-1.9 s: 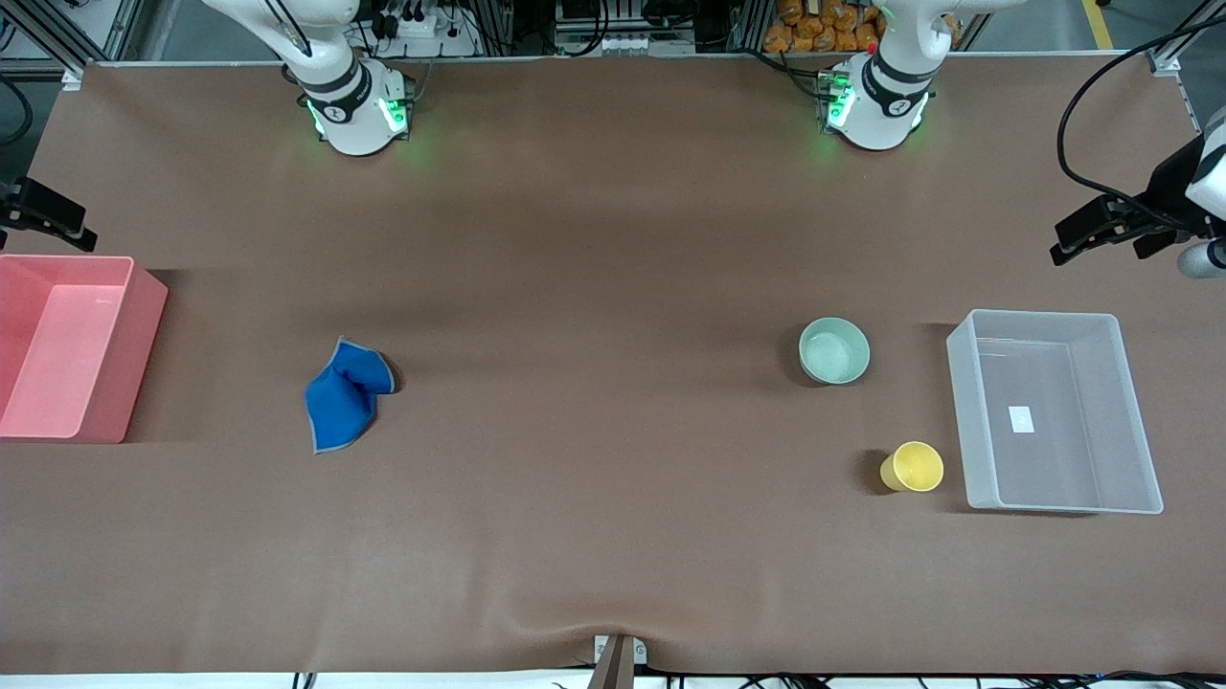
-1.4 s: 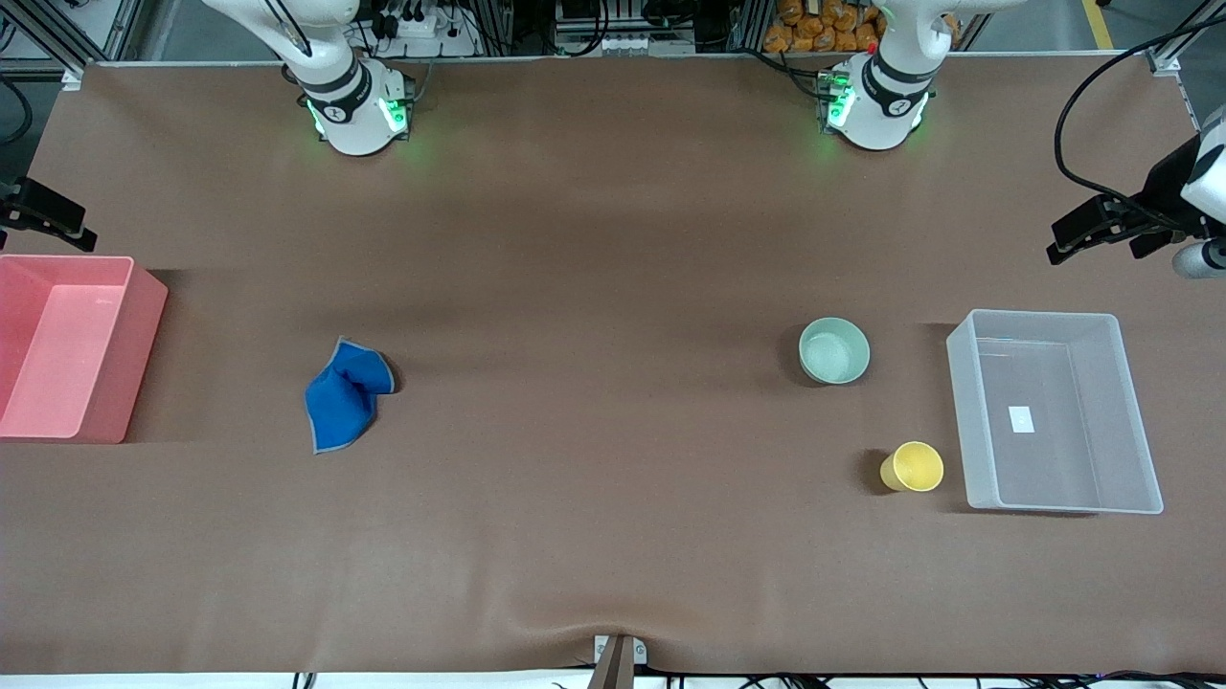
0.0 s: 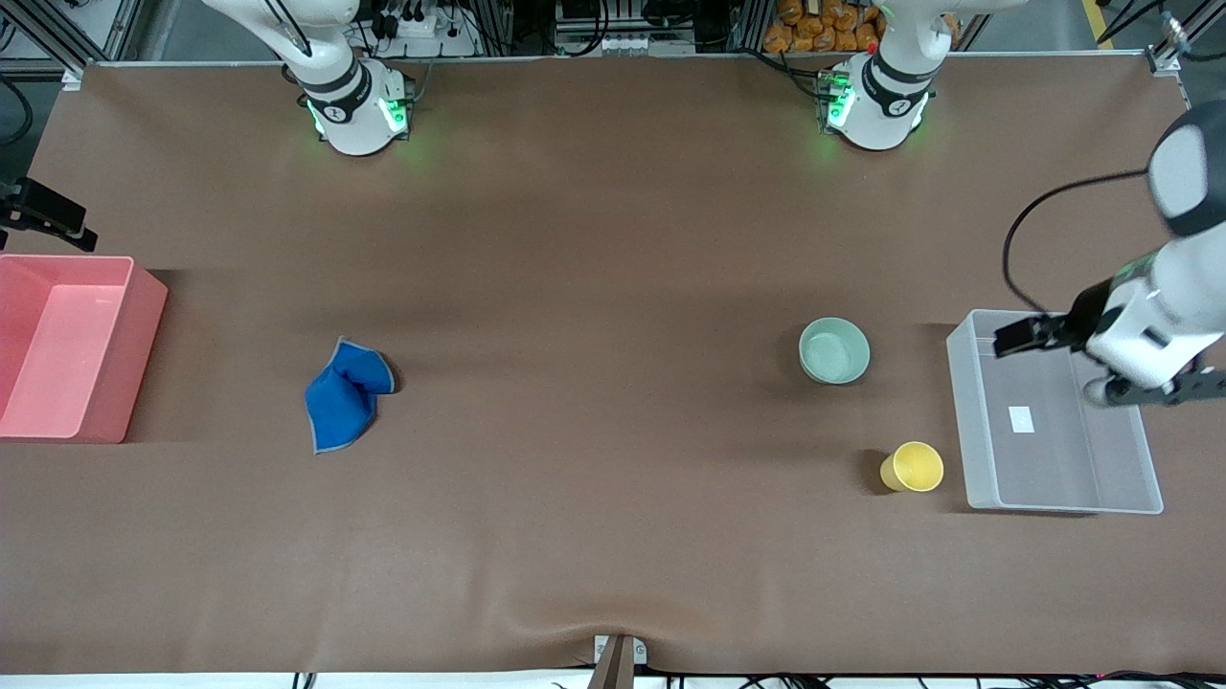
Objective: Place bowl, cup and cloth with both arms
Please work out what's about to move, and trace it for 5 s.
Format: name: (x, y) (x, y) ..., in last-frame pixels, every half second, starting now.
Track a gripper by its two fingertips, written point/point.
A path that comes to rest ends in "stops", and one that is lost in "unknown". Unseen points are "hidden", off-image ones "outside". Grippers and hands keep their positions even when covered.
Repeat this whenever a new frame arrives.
yellow cup: (912, 467) (912, 467) (912, 467) (912, 467) (911, 467) (910, 468) (908, 469) (914, 463) (956, 450) (1009, 435) (1057, 421)
robot's left gripper: (1000, 350)/(1067, 344) (939, 407)/(1002, 404) (913, 452)/(971, 447) (885, 466)/(941, 462) (874, 466)/(923, 462) (875, 470)/(906, 468) (890, 472)/(892, 472) (892, 470)/(893, 469) (946, 438)/(948, 437) (1009, 429)/(1012, 428) (1045, 425)/(1047, 424)
robot's right gripper: (8, 243)/(91, 244) (10, 240)/(93, 242) (11, 232)/(92, 235) (13, 231)/(94, 234) (13, 232)/(94, 235) (75, 263)/(147, 264) (95, 272)/(163, 272) (98, 273)/(165, 273) (152, 307)/(211, 313) (177, 324)/(233, 332) (177, 325)/(234, 333)

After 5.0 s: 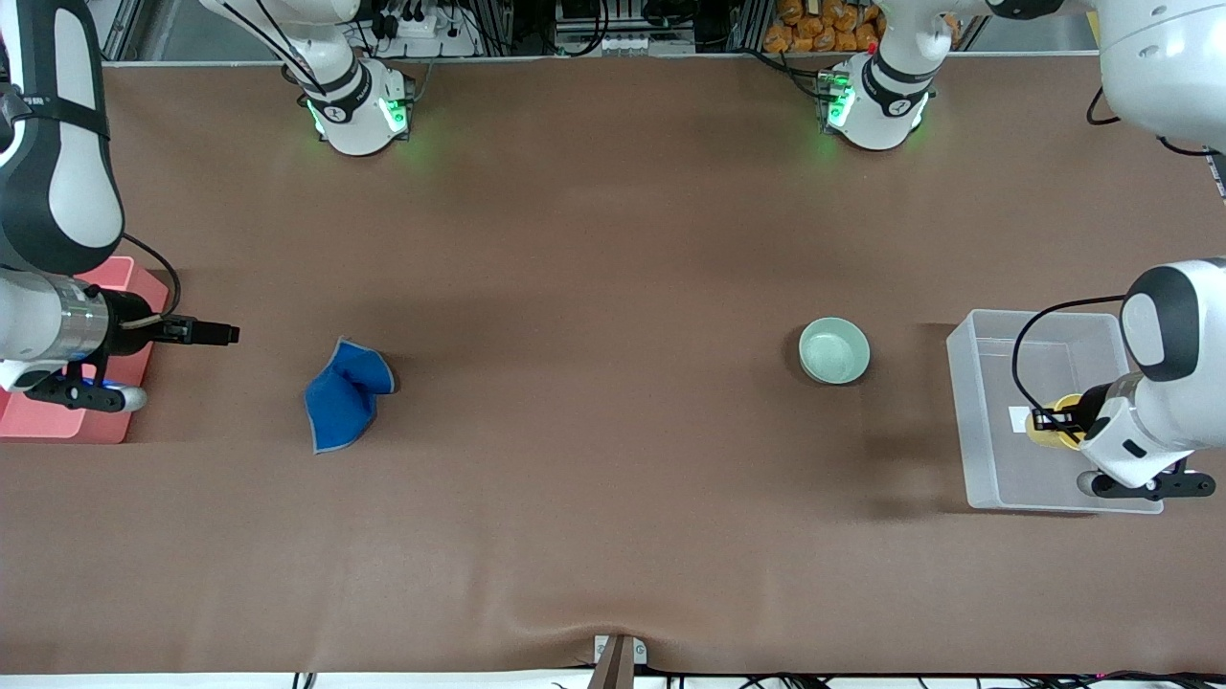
yellow cup: (1059, 421) (1048, 428) (1040, 437) (1030, 448) (1027, 448) (1027, 448) (1027, 448) hidden (1027, 448) stops
robot's left gripper: (1046, 424)/(1049, 424) (1023, 432)/(1025, 432) (1023, 441)/(1025, 441) (1014, 451)/(1016, 451) (1002, 453)/(1018, 453) (1009, 456)/(1034, 456) (1026, 432)/(1054, 432) (955, 416)/(985, 417) (886, 380)/(917, 381) (851, 349)/(877, 349) (851, 343)/(867, 343)
robot's right gripper: (177, 325)/(234, 333) (185, 349)/(239, 358) (213, 368)/(264, 383) (216, 378)/(267, 394) (243, 377)/(291, 395) (304, 376)/(350, 396) (326, 370)/(370, 390) (331, 348)/(375, 368) (321, 352)/(362, 374) (325, 366)/(359, 392) (337, 382)/(350, 393)

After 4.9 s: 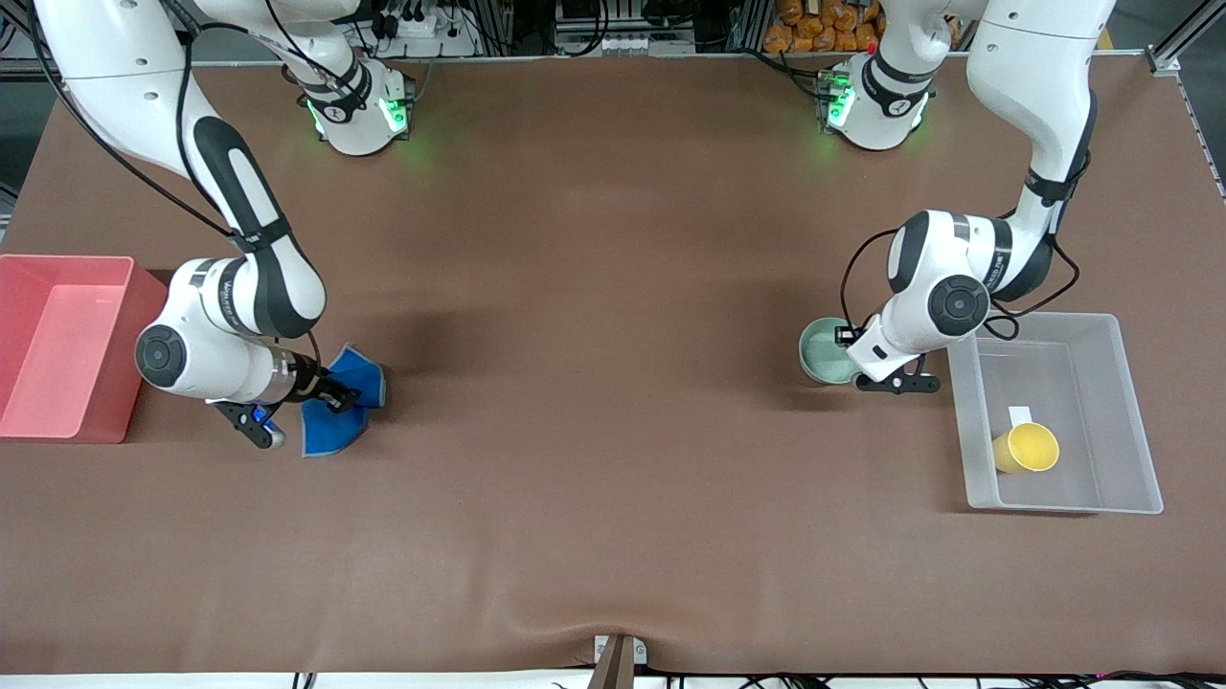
pale green bowl: (833, 350) (833, 348) (907, 352) (983, 356) (1059, 360) (1050, 370) (1048, 378) (1034, 383) stops
blue cloth: (339, 402) (328, 411) (230, 377) (128, 342) (27, 306) (25, 308) (58, 331) (73, 343) stops
robot's left gripper: (848, 343)/(869, 344) (863, 349)/(865, 349) (943, 371)/(945, 371) (1050, 367)/(1052, 367) (1092, 357)/(1093, 357) (1080, 370)/(1082, 370) (1081, 377)/(1083, 376) (1068, 382)/(1069, 382) (1055, 386)/(1064, 386) (1060, 392)/(1081, 392) (1089, 395)/(1116, 395)
robot's right gripper: (336, 378)/(355, 395) (322, 394)/(324, 395) (254, 387)/(256, 389) (154, 342)/(157, 343) outside/(1, 282) outside (50, 312)/(52, 313) (26, 313)/(61, 321) (5, 314)/(58, 324) (5, 309)/(63, 315) (33, 257)/(101, 267)

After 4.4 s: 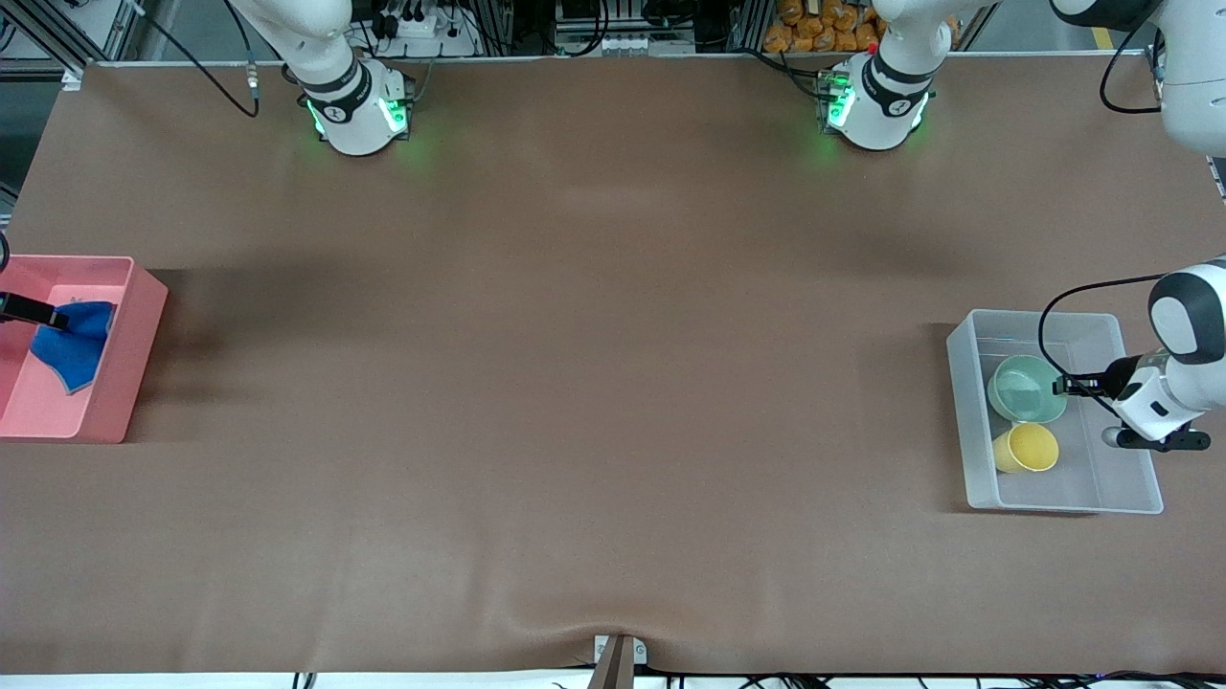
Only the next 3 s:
robot's left gripper: (1056, 390)/(1075, 390) (1082, 395)/(1107, 396) (1099, 389)/(1143, 390) (1095, 381)/(1161, 384) (1073, 354)/(1145, 354) (1107, 264)/(1191, 262) (1100, 235)/(1185, 240)
robot's right gripper: (6, 315)/(63, 322) (22, 276)/(87, 285) (5, 211)/(84, 219) (64, 222)/(144, 221) (58, 222)/(139, 220) (44, 220)/(124, 220) (36, 219)/(116, 220)

